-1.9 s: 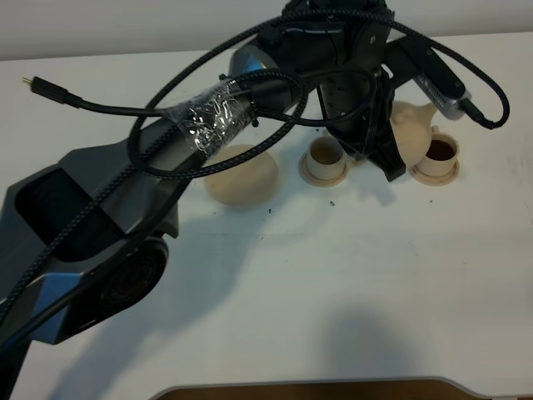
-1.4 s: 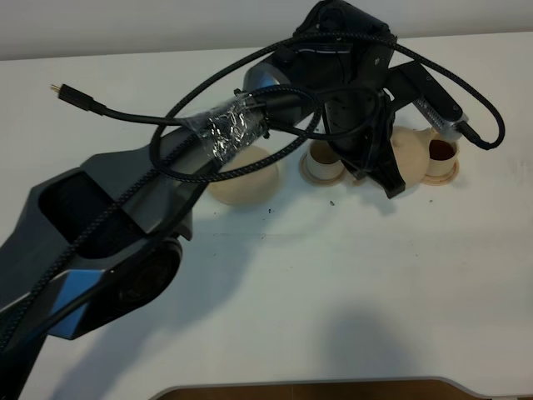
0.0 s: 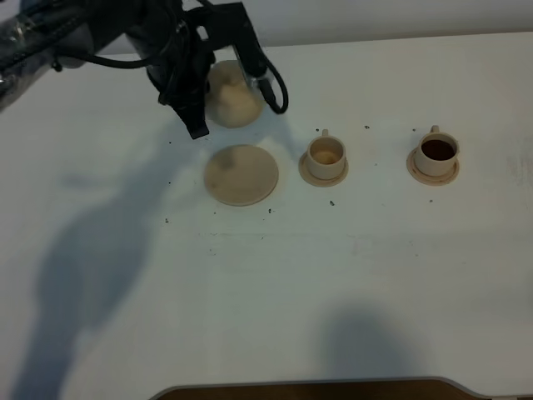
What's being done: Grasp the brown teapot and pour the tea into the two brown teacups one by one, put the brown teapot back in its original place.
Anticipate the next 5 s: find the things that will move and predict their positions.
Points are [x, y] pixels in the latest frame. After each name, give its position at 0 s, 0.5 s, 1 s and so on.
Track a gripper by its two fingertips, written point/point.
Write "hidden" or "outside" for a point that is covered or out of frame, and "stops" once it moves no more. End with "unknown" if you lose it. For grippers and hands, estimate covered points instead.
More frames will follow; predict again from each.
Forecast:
brown teapot: [231, 94] [261, 110] [278, 104] [284, 100] [284, 102] [288, 103] [293, 103] [296, 101] [299, 97] [303, 94] [307, 93]
black robot gripper: [183, 102]/[191, 111] [215, 100]/[217, 110] [235, 85]/[234, 96] [247, 74]/[244, 85] [253, 71]/[248, 81] [261, 69]/[255, 79] [270, 67]/[262, 76] [279, 64]/[270, 72] [285, 60]/[275, 67] [292, 57]/[283, 62] [297, 54]/[287, 60]

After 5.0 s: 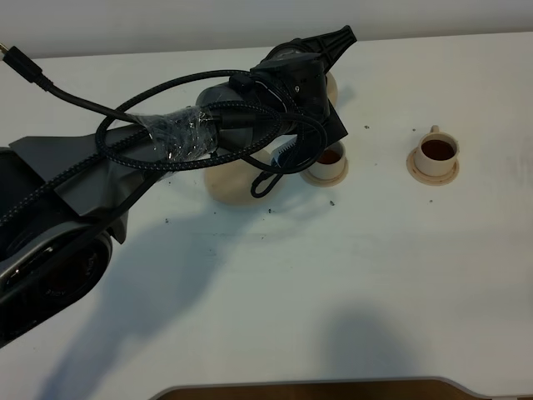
brown teapot: [307, 93] [312, 91] [313, 90] [313, 88] [315, 87] [318, 86] [321, 86] [319, 89] [310, 94] [305, 109] [307, 137]
black robot gripper: [297, 54]/[287, 60] [303, 52]/[293, 57] [307, 50]/[297, 55] [309, 49]/[299, 53] [312, 48]/[302, 51] [316, 47]/[306, 49] [319, 46]/[309, 48] [315, 49]/[305, 53] [297, 58]/[287, 64] [282, 85]/[276, 92] [276, 131]/[277, 138]

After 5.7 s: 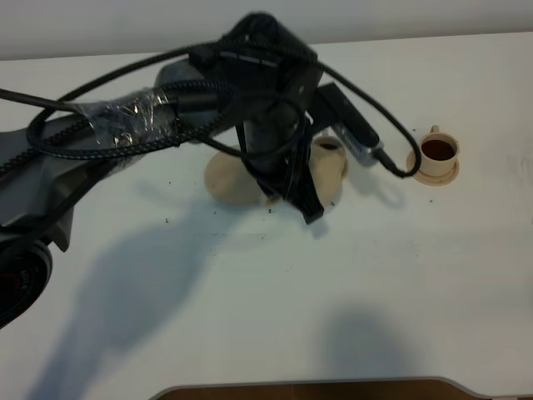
brown teapot: [309, 176] [281, 175] [245, 158] [238, 157] [239, 162] stops
black robot gripper: [269, 194]/[279, 201] [244, 193]/[255, 198] [215, 179]/[226, 184] [209, 180]/[222, 185] [211, 186]/[226, 191] [195, 207]/[214, 213] [108, 290]/[132, 292] [22, 373]/[50, 372] outside outside outside

